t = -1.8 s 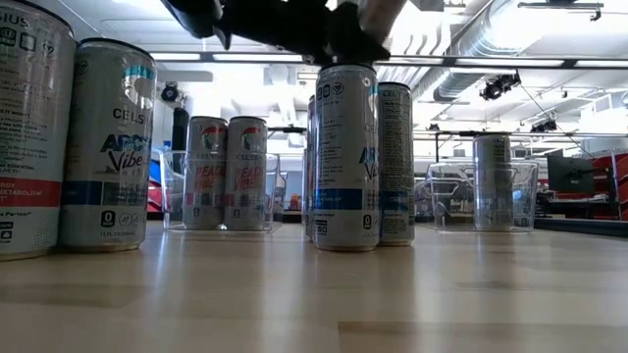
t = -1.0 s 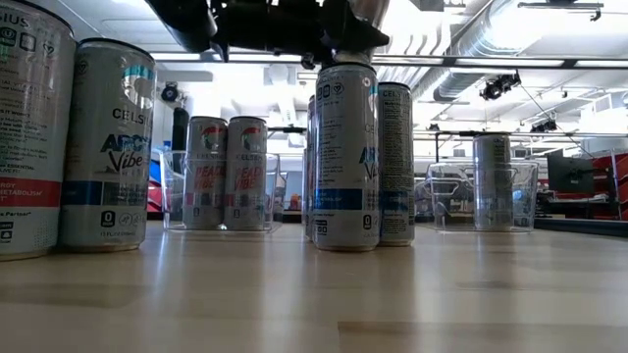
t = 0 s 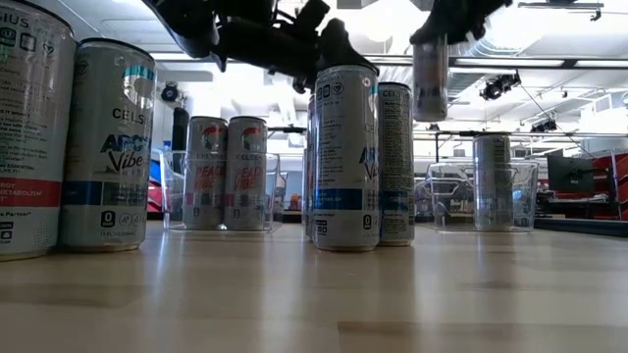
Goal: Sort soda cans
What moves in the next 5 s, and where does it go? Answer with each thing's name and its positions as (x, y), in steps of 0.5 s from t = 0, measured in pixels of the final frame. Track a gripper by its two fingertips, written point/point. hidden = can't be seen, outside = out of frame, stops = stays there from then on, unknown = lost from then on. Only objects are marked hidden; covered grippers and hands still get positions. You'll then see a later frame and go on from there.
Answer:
white Celsius can with orange lettering: (430, 76) (440, 117) (450, 158) (453, 171) (450, 176) (449, 176) (454, 178) (460, 180) stops
robot's left gripper: (360, 85)/(379, 76) (334, 74)/(352, 64) (329, 70)/(347, 59) stops
robot's right gripper: (413, 43)/(422, 49) (419, 98)/(429, 102) (428, 129)/(438, 130) (429, 135)/(440, 138) (426, 141)/(438, 144) (426, 145)/(438, 148) (431, 145)/(442, 148) (432, 141)/(444, 145) (473, 96)/(493, 103) (486, 128)/(504, 127) (487, 143)/(505, 142)

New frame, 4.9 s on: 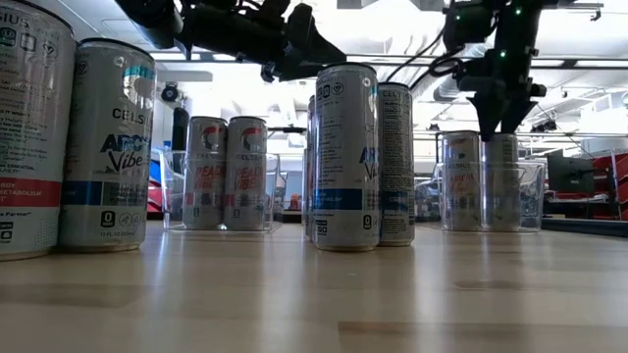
white Celsius can with orange lettering: (500, 181) (500, 181) (500, 181) (503, 181) (504, 181) (500, 181) (498, 181) (498, 181) (498, 178) (503, 133) (484, 55)
robot's right gripper: (487, 142)/(505, 141) (489, 143)/(503, 144) (489, 142)/(503, 145) (489, 137)/(506, 139) (494, 142)/(511, 142) (492, 135)/(510, 136) (490, 135)/(505, 138) (491, 152)/(506, 153) (495, 158)/(507, 158) (500, 113)/(512, 112) (493, 27)/(502, 36)

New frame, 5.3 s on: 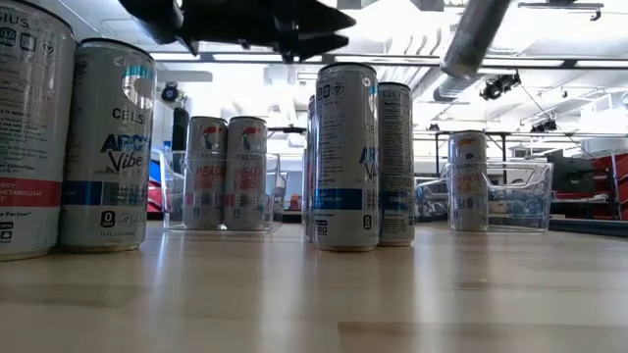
white Celsius can with orange lettering: (478, 28) (416, 1) (375, 0) (368, 0) (360, 17) (358, 25) (362, 32) (373, 36) (386, 40) (437, 67) (477, 99)
robot's left gripper: (350, 41)/(358, 24) (358, 15)/outside outside (380, 21)/outside (377, 28)/(363, 3) (372, 37)/(361, 20) (371, 56)/(371, 49) (372, 50)/(377, 52) (372, 51)/(378, 51) (338, 72)/(352, 73) (334, 74)/(349, 72)
robot's right gripper: outside/(496, 6) outside outside outside outside outside/(375, 2) (389, 17)/(390, 20) (389, 15)/(395, 19) (391, 16)/(394, 22) (425, 46)/(431, 39) (486, 80)/(491, 76)

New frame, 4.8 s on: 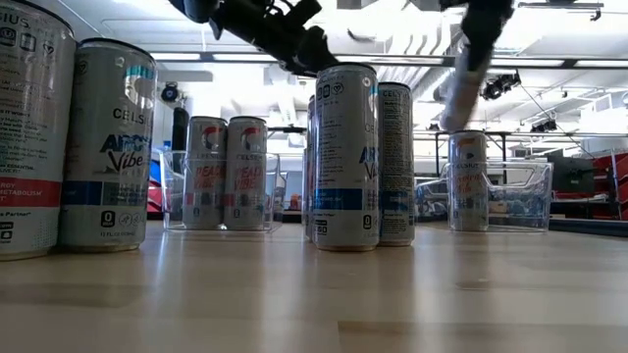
white Celsius can with orange lettering: (468, 83) (491, 121) (509, 154) (506, 165) (507, 173) (510, 180) stops
white Celsius can with orange lettering: (318, 186) (318, 186) (318, 186) (318, 186) (318, 186) (318, 186) (318, 186) (318, 186) (318, 186) (318, 186) (359, 122)
robot's left gripper: (334, 78)/(348, 78) (326, 51)/(340, 46) (290, 21)/(304, 12) (291, 25)/(305, 15) (291, 25)/(305, 15) (291, 25)/(305, 14) (290, 55)/(305, 46) (307, 130)/(323, 130) (309, 150)/(325, 153) (314, 157)/(327, 157) (345, 110)/(353, 106)
robot's right gripper: (475, 71)/(480, 63) (494, 86)/(496, 85) (512, 130)/(511, 132) (508, 136)/(508, 139) (512, 151)/(511, 153) (517, 154)/(516, 156) (498, 100)/(501, 99) (447, 39)/(459, 48) (443, 62)/(448, 73) (435, 39)/(437, 55) outside

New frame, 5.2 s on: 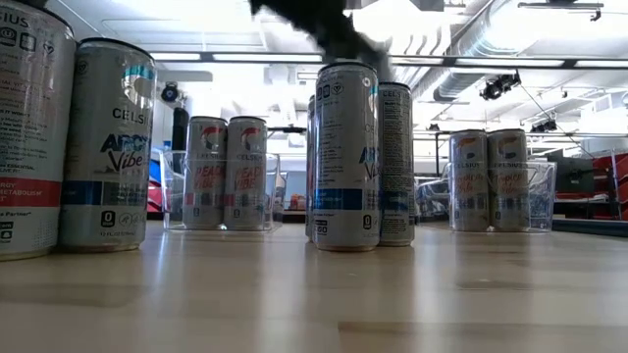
white Celsius can with orange lettering: (375, 96) (422, 120) (470, 143) (469, 161) (454, 192) (466, 215) (467, 216) (466, 217) (465, 217) (465, 178) (464, 114)
robot's left gripper: (377, 60)/(381, 53) (459, 10)/outside (472, 101)/(491, 90) (473, 102)/(496, 87) (475, 108)/(497, 95) (462, 60)/(478, 45) (328, 12)/(336, 3) (238, 5)/outside (238, 9)/(252, 2) (245, 5)/outside outside
robot's right gripper: outside outside outside/(505, 15) (545, 7)/(539, 43) (565, 39)/(554, 66) (577, 31)/(542, 58) (513, 112)/(460, 117) (507, 187)/(445, 179) (510, 258)/(437, 234) (541, 216)/(496, 210) (512, 86)/(474, 106)

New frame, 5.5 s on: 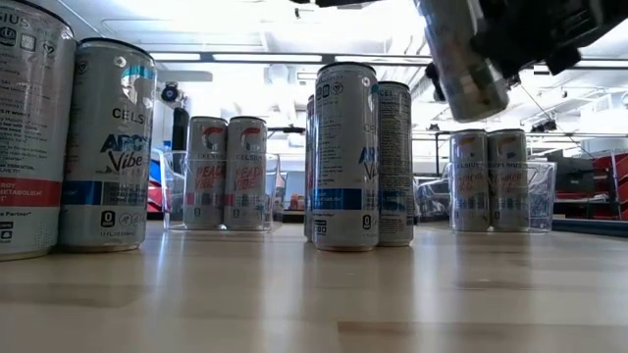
white Celsius can with orange lettering: (463, 49) (453, 53) (454, 55) (437, 69) (431, 71) (441, 60) (451, 49) (432, 25) (412, 0) (418, 19) (422, 34)
robot's left gripper: outside (439, 1)/outside outside (441, 23)/(446, 13) (412, 46)/(428, 37) (410, 43)/(428, 32) (397, 63)/(415, 51) (415, 21)/outside (424, 29)/(434, 6) (421, 44)/(431, 30) (404, 71)/(419, 67)
robot's right gripper: (466, 47)/(431, 70) (453, 50)/(420, 74) (456, 50)/(422, 75) (445, 75)/(415, 100) (423, 79)/(416, 85) (402, 71)/(401, 72) (433, 45)/(433, 52) outside outside outside outside/(423, 15)

